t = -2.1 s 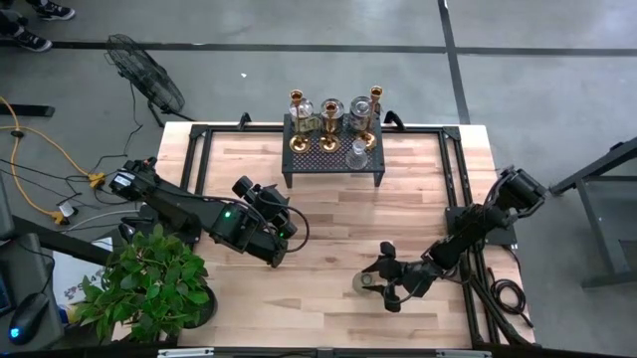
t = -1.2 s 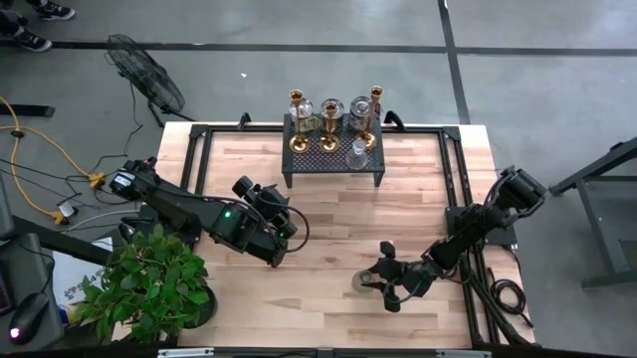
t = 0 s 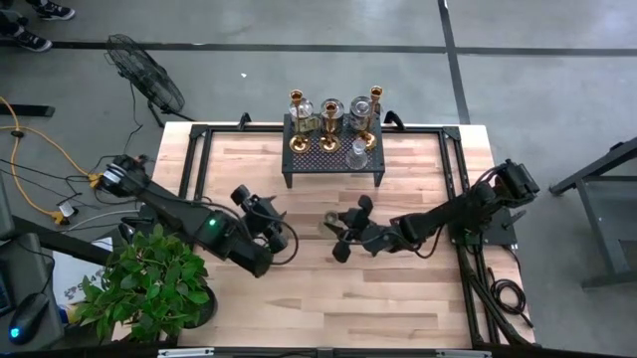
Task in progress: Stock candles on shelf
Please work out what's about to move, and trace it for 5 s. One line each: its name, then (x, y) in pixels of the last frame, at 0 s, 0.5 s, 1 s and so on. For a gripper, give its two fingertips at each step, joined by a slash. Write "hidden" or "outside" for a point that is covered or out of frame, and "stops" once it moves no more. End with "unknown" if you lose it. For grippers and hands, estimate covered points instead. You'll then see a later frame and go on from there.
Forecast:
green glass candle holder: (330, 223) (325, 205) (326, 188) (329, 170) (330, 157) stops
robot's left gripper: (276, 195)/(286, 208) (288, 213)/(291, 229) (283, 210)/(285, 225) stops
robot's right gripper: (324, 222)/(328, 216) (321, 205)/(325, 199) (323, 164)/(328, 160) (323, 156)/(329, 153) (326, 152)/(332, 149) (327, 146)/(333, 143) (325, 149)/(331, 146) (323, 150)/(334, 145) (323, 149)/(334, 143) (325, 143)/(336, 137) (329, 144)/(340, 137)

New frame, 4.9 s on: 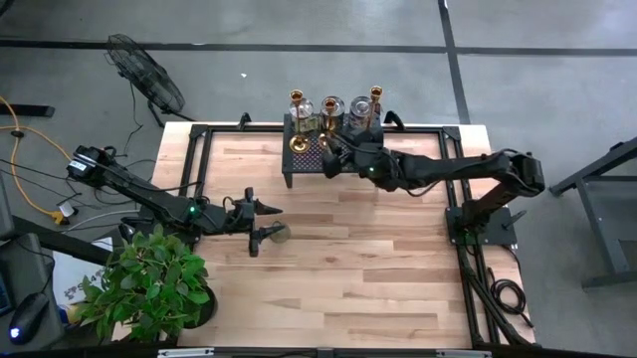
green glass candle holder: (279, 232) (279, 232) (279, 232) (279, 232) (279, 232) (279, 232) (279, 232) (280, 230) (285, 220) (289, 196) (294, 171)
robot's left gripper: (283, 212)/(285, 226) (275, 219)/(277, 232) (268, 222)/(270, 235) (268, 220)/(271, 236) (280, 220)/(284, 240) (282, 218)/(287, 237) (283, 222)/(286, 234) (284, 224)/(286, 232) (292, 212)/(296, 220) (304, 178)/(310, 185) (301, 153)/(307, 158)
robot's right gripper: (328, 140)/(339, 134) (336, 161)/(346, 152) (336, 166)/(345, 156) stops

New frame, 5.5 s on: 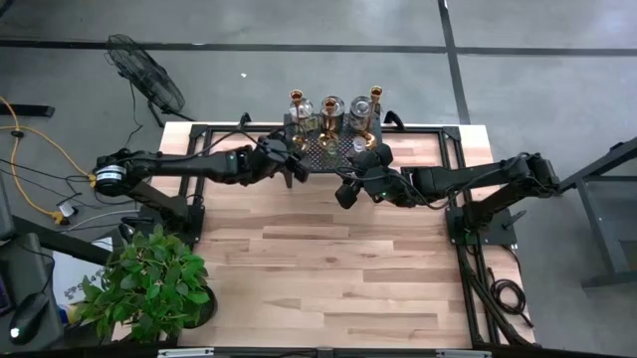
robot's left gripper: (299, 146)/(305, 150) (299, 145)/(306, 150) (300, 144)/(307, 148) (300, 143)/(307, 148) (301, 144)/(307, 149) (298, 142)/(310, 151) (298, 141)/(311, 151) (296, 136)/(309, 146) (294, 141)/(304, 154) (275, 182)/(279, 196) (256, 181)/(261, 194)
robot's right gripper: (337, 169)/(346, 159) (337, 169)/(346, 159) (337, 169)/(346, 159) (337, 169)/(346, 159) (337, 169)/(346, 159) (337, 169)/(346, 159) (338, 170)/(347, 160) (338, 170)/(347, 160) (342, 179)/(350, 168) (354, 222)/(357, 210) (385, 212)/(383, 201)

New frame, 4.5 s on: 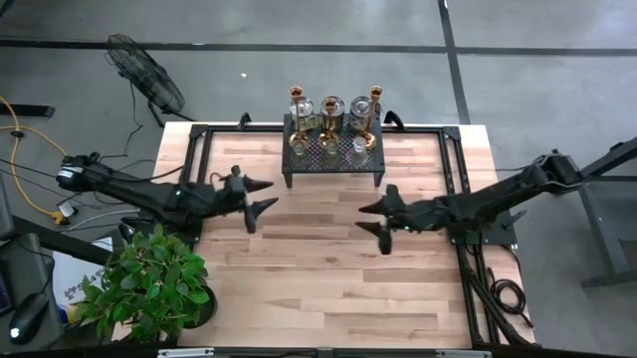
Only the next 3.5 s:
robot's left gripper: (275, 182)/(279, 196) (256, 181)/(261, 194) (247, 180)/(251, 191) (248, 182)/(251, 194) (251, 190)/(254, 202) (254, 200)/(255, 214) stops
robot's right gripper: (354, 222)/(357, 210) (385, 212)/(383, 201) (394, 209)/(392, 198) (394, 210)/(392, 199) (392, 213)/(391, 203) stops

